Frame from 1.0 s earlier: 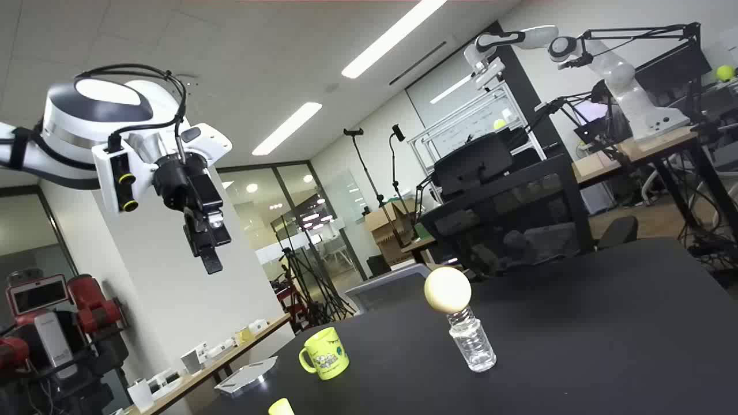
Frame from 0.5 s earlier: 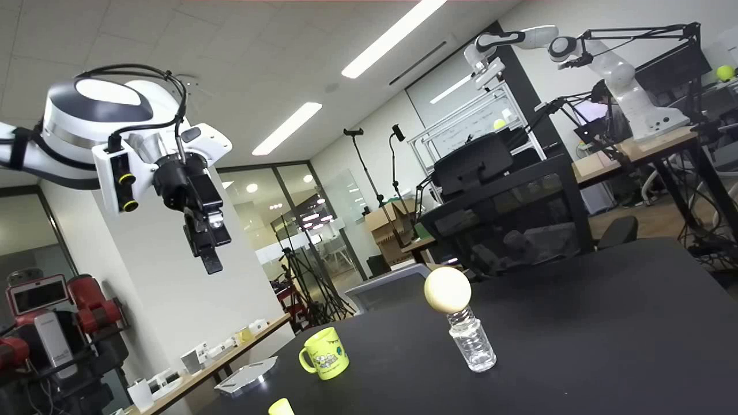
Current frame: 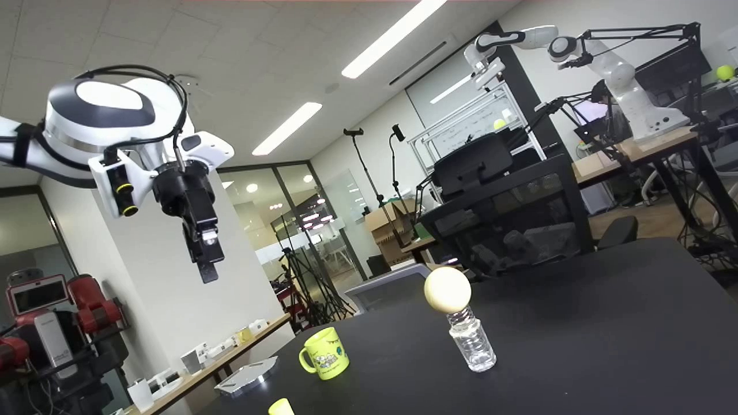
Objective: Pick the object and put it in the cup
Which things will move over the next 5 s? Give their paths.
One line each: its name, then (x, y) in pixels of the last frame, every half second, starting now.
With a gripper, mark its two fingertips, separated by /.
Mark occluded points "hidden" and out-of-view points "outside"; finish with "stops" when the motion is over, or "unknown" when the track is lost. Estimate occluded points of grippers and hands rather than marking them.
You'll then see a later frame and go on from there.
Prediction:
green glue stick with yellow cap: (283, 410) (283, 410) (283, 410) (283, 410) (283, 410) (283, 410) (283, 410) (283, 410) (283, 410) (286, 368) (288, 331)
gripper: (217, 261)/(212, 279) (219, 310)/(224, 308) (229, 336)/(237, 327) (231, 337)/(243, 326) (260, 348)/(277, 324) (265, 384)/(282, 356) outside/(286, 386) outside/(288, 407) outside (289, 391)/(295, 380) (279, 317)/(284, 309)

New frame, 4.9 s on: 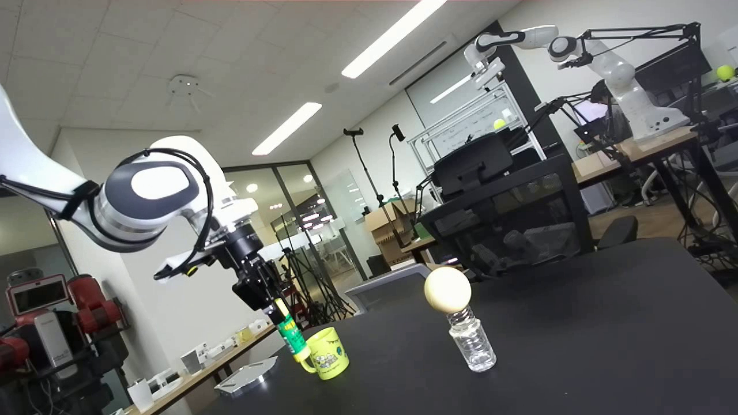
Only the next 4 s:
green glue stick with yellow cap: (288, 331) (286, 329) (284, 328) (283, 325) (294, 312) (305, 299) (308, 302) (314, 316) (323, 334)
gripper: (282, 322)/(287, 314) (265, 315)/(270, 309) (266, 316)/(271, 311) (277, 311)/(282, 305) (315, 276)/(317, 272) (312, 277)/(312, 276) (306, 291)/(304, 290) (314, 306)/(312, 305) (317, 312)/(314, 311)

